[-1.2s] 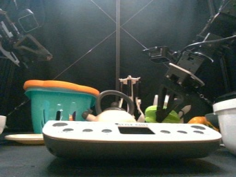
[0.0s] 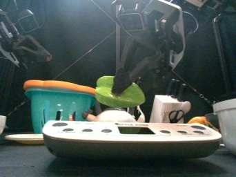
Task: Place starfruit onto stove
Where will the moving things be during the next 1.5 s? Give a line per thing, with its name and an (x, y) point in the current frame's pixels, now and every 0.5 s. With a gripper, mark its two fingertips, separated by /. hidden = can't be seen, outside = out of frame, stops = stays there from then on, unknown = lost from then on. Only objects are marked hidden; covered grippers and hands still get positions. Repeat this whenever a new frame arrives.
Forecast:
green starfruit: (120, 93) (119, 101) (119, 108) (118, 108)
right gripper: (115, 95)/(122, 97) (115, 105)/(122, 105) (114, 112)/(123, 111) (113, 111)/(126, 112)

